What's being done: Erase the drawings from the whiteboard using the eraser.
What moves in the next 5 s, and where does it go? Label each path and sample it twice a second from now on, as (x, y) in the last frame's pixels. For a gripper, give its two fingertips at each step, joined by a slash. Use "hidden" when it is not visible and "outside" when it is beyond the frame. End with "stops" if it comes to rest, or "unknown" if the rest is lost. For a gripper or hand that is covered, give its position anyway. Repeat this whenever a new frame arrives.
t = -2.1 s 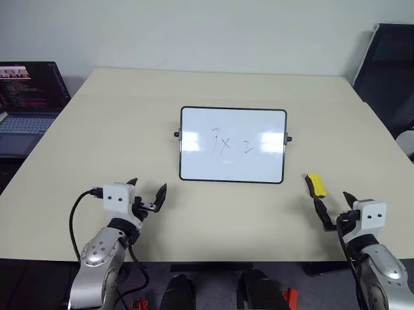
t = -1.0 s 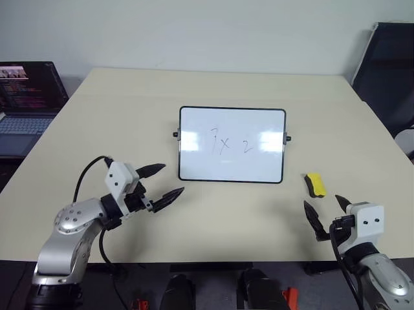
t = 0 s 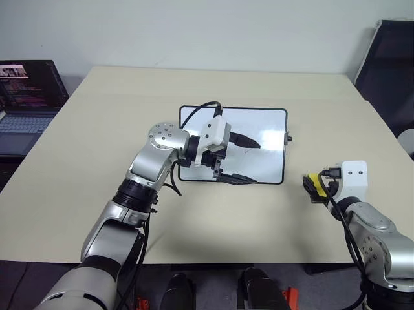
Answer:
yellow and black eraser: (316, 185) (316, 185) (319, 186) (306, 181) (286, 168) (267, 150) (257, 141) (258, 141) (260, 141) (250, 147) (251, 142)
left gripper: (261, 147)/(257, 181) (259, 150)/(256, 184) (246, 157)/(245, 189) (223, 154)/(230, 183) (211, 152)/(222, 179) (207, 155)/(218, 181) (205, 157)/(216, 183) (204, 159)/(216, 184) (204, 161)/(215, 185) stops
right gripper: (303, 176)/(332, 172) (305, 177)/(327, 174) (308, 178)/(323, 174) (293, 174)/(308, 172) (272, 162)/(287, 159) (254, 146)/(268, 142) (244, 139)/(257, 134) (247, 140)/(259, 134) (249, 140)/(261, 134) (239, 146)/(250, 139) (240, 142)/(251, 134)

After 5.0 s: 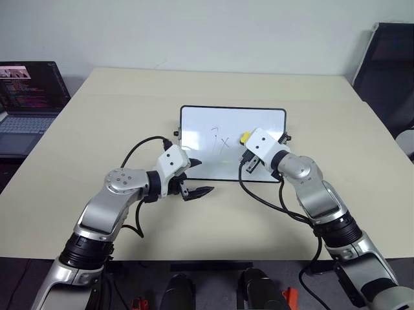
yellow and black eraser: (251, 142) (253, 144) (267, 160) (293, 199) (303, 201) (305, 202) (299, 197) (291, 187) (266, 176) (246, 151) (235, 137)
left gripper: (202, 163)/(214, 187) (203, 161)/(215, 186) (207, 161)/(218, 187) (218, 166)/(225, 195) (237, 171)/(239, 206) (238, 170)/(240, 204) (223, 164)/(229, 195) (200, 153)/(212, 180) (180, 149)/(197, 173) (179, 153)/(195, 176) (182, 158)/(197, 182)
right gripper: (240, 142)/(251, 134) (242, 143)/(253, 136) (254, 158)/(267, 152) (279, 195)/(294, 189) (289, 195)/(307, 185) (290, 196)/(314, 187) (284, 191)/(307, 184) (275, 182)/(294, 178) (250, 172)/(267, 168) (233, 150)/(247, 144) (223, 137)/(236, 130)

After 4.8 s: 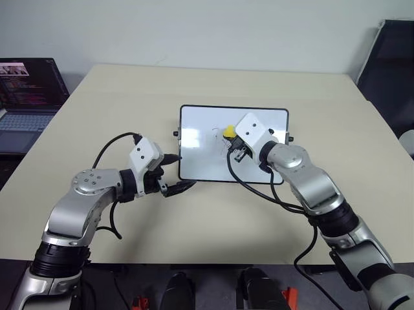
yellow and black eraser: (235, 136) (235, 138) (235, 139) (234, 142) (232, 151) (236, 153) (230, 149) (229, 146) (240, 138) (250, 155) (249, 159)
left gripper: (182, 158)/(197, 181) (184, 159)/(198, 183) (185, 160)/(199, 184) (186, 161)/(199, 186) (183, 163)/(197, 187) (180, 163)/(195, 188) (181, 164)/(194, 189) (181, 162)/(195, 187) (172, 149)/(190, 170) (162, 140)/(182, 157) (161, 147)/(180, 164)
right gripper: (223, 136)/(236, 129) (224, 138)/(235, 130) (224, 140)/(234, 131) (224, 144)/(233, 134) (222, 153)/(232, 143) (226, 156)/(235, 146) (220, 152)/(229, 141) (219, 149)/(228, 138) (226, 137)/(240, 130) (233, 151)/(250, 147) (232, 155)/(249, 152)

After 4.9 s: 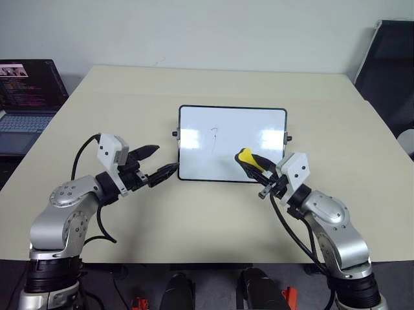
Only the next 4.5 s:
yellow and black eraser: (252, 161) (238, 151) (223, 133) (221, 124) (222, 144) (221, 148) (231, 138) (278, 160) (312, 183) (323, 185)
left gripper: (160, 147)/(179, 163) (165, 147)/(184, 165) (173, 150)/(190, 171) (176, 154)/(192, 175) (176, 156)/(192, 177) (176, 157)/(192, 179) (178, 156)/(193, 178) (207, 152)/(216, 180) (257, 158)/(256, 192) (268, 168)/(265, 202)
right gripper: (235, 156)/(252, 154) (223, 149)/(238, 143) (212, 135)/(222, 126) (212, 126)/(221, 116) (213, 149)/(218, 137) (213, 153)/(217, 141) (220, 140)/(231, 130) (265, 156)/(280, 153) (301, 177)/(316, 174) (312, 178)/(326, 175)

